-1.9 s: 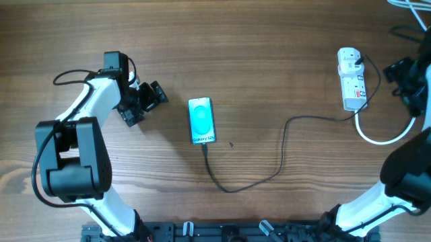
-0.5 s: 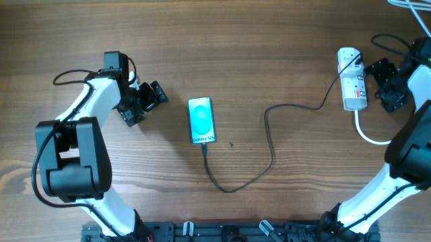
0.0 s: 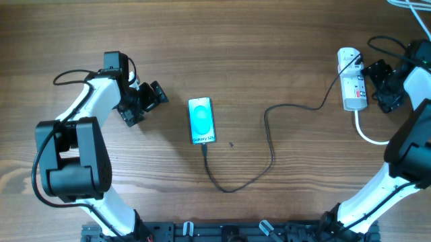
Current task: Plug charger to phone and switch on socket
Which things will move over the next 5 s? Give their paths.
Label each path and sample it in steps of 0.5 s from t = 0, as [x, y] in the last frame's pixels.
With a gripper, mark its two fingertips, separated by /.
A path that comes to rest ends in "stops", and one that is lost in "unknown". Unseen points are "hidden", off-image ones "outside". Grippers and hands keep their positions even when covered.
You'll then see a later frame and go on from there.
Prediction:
robot's right gripper: [364, 76]/[379, 102] [363, 78]/[380, 103] [361, 78]/[379, 102] [359, 84]/[380, 107] [348, 68]/[369, 90] [354, 73]/[374, 97] [360, 63]/[380, 88] [351, 84]/[370, 109] [350, 80]/[368, 104] [362, 66]/[379, 92] [357, 74]/[374, 99]

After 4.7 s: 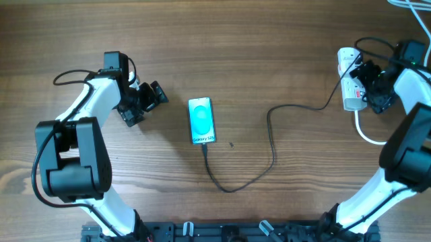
robot's right gripper: [353, 77]/[369, 102] [366, 61]/[383, 88] [350, 70]/[366, 95] [354, 81]/[382, 97] [358, 72]/[387, 86] [360, 70]/[390, 84] [354, 48]/[391, 57] [281, 59]/[317, 53] [283, 104]/[317, 97] [286, 110]/[321, 101] [286, 134]/[319, 124]

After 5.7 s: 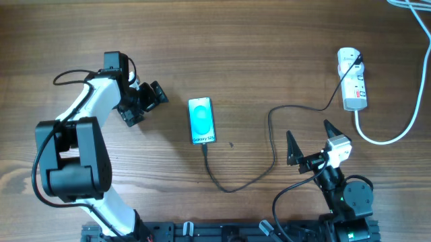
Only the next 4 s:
robot's left gripper: [145, 118]/[168, 100] [145, 118]/[168, 100] [155, 117]/[179, 102] [170, 110]/[203, 106] [171, 130]/[197, 128] [153, 151]/[179, 147] [135, 130]/[165, 132] [114, 129]/[148, 127] [114, 129]/[148, 127]

